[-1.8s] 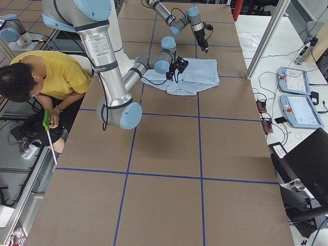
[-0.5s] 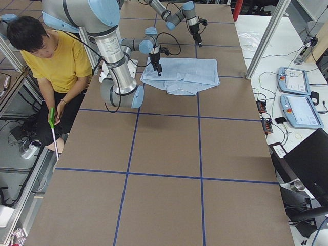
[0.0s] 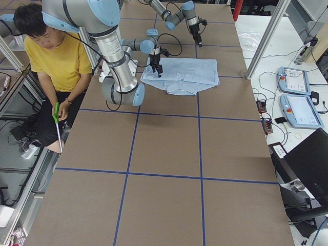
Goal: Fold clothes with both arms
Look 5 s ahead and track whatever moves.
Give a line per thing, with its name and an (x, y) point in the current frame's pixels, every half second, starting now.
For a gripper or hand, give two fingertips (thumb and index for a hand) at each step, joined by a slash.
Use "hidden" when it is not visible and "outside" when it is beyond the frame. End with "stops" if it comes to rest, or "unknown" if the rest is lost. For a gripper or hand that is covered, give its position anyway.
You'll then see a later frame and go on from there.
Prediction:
robot's left gripper: (197, 46)/(200, 47) (197, 46)/(200, 47) (198, 45)/(201, 47) (198, 44)/(201, 46) (196, 42)/(199, 44) (194, 40)/(197, 42) (194, 40)/(197, 42) (194, 40)/(197, 42) (194, 39)/(196, 40) (193, 38)/(196, 39) (192, 36)/(195, 37)
robot's right gripper: (154, 73)/(160, 77) (154, 75)/(160, 79) (153, 82)/(159, 86) (153, 84)/(159, 88) (156, 76)/(161, 80) (156, 72)/(161, 77) (152, 73)/(157, 77) (150, 76)/(156, 80) (152, 80)/(158, 84) (154, 86)/(160, 91) (150, 88)/(155, 93)

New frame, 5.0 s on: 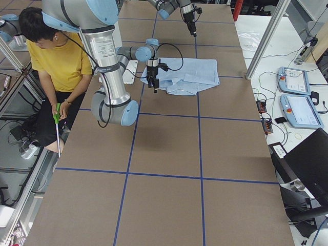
robot's left gripper: (192, 36)/(195, 37) (191, 33)/(193, 35) (190, 32)/(193, 33) (190, 32)/(193, 33) (190, 31)/(193, 32) stops
robot's right gripper: (150, 88)/(155, 92) (157, 78)/(162, 84) (164, 73)/(169, 78) (164, 76)/(169, 82) (162, 79)/(167, 85) (157, 87)/(162, 93) (156, 83)/(161, 89) (155, 74)/(151, 82) (154, 74)/(145, 79) stops

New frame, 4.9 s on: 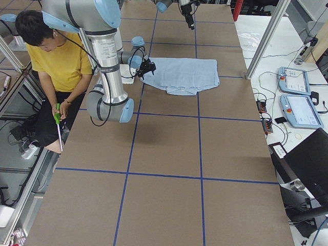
hand on the right: (61, 114)/(59, 120) (55, 107)/(54, 111) (50, 99)/(49, 102) (50, 82)/(46, 84) (49, 64)/(43, 66) (49, 58)/(42, 59) stops
robot's left gripper: (190, 29)/(193, 30) (190, 29)/(193, 30) (190, 29)/(193, 30) (190, 28)/(193, 30) (190, 28)/(193, 30) (190, 29)/(192, 30) (178, 38)/(181, 39) (159, 50)/(164, 51) (147, 56)/(152, 59) (146, 58)/(150, 60) (147, 58)/(150, 61)
robot's right gripper: (153, 75)/(144, 79) (151, 75)/(142, 80) (149, 76)/(140, 81) (149, 77)/(141, 81) (146, 79)/(146, 79) (147, 78)/(147, 78) stops

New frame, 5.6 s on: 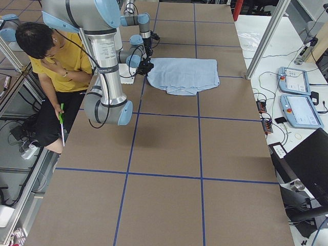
light blue shirt: (182, 75) (182, 74) (183, 74) (186, 74) (190, 73) (192, 73) (195, 74) stops
hand on the right: (49, 59)/(40, 59) (48, 59)/(39, 61) (47, 63)/(38, 65) (45, 68)/(38, 71) (44, 74)/(38, 76) (47, 86)/(43, 89) (52, 102)/(50, 104) (52, 102)/(50, 105) (52, 102)/(50, 105) (49, 99)/(46, 102) (34, 88)/(31, 91)
robot's left gripper: (148, 60)/(150, 61) (148, 58)/(149, 58) (149, 46)/(149, 46) (165, 44)/(165, 44) (182, 45)/(182, 45) (199, 49)/(199, 49) (207, 52)/(207, 52) (209, 53)/(211, 54) (210, 50)/(212, 50) (206, 34)/(206, 35) (203, 10)/(201, 13)
robot's right gripper: (147, 77)/(147, 77) (147, 76)/(147, 76) (149, 68)/(149, 68) (165, 63)/(165, 63) (183, 66)/(183, 66) (201, 67)/(201, 67) (209, 71)/(209, 71) (213, 74)/(211, 76) (221, 78)/(216, 86) (223, 98)/(219, 109) (218, 126)/(217, 140)

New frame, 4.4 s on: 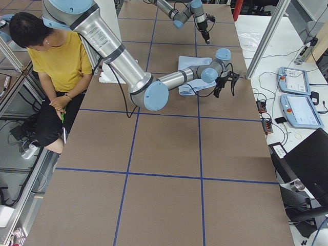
hand on the right: (52, 102)/(50, 105) (38, 91)/(35, 94) (24, 81)/(20, 84) (14, 73)/(8, 77) (12, 74)/(7, 78) (11, 76)/(6, 79) (10, 76)/(5, 80) (9, 77)/(5, 81) (11, 77)/(7, 81) (18, 78)/(15, 81) (38, 92)/(36, 96)
robot's left gripper: (206, 40)/(207, 41) (205, 16)/(204, 18) outside/(195, 3) outside outside outside outside outside stops
robot's right gripper: (223, 92)/(218, 102) (220, 118)/(218, 131) (214, 144)/(216, 161) (206, 149)/(210, 165) (195, 150)/(198, 167) (194, 144)/(197, 161) (191, 141)/(195, 157) (187, 140)/(190, 156) (183, 142)/(186, 159) (181, 145)/(184, 161) (180, 147)/(182, 164)

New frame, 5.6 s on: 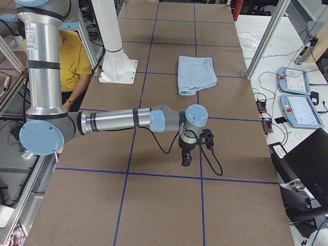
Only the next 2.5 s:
green-handled reacher tool: (55, 130) (44, 128) (34, 125) (25, 119) (23, 103) (63, 70)
hand on the right: (63, 109)/(61, 113) (63, 109)/(61, 113) (63, 109)/(61, 113) (63, 109)/(61, 113) (63, 109)/(61, 113) (64, 92)/(63, 97)

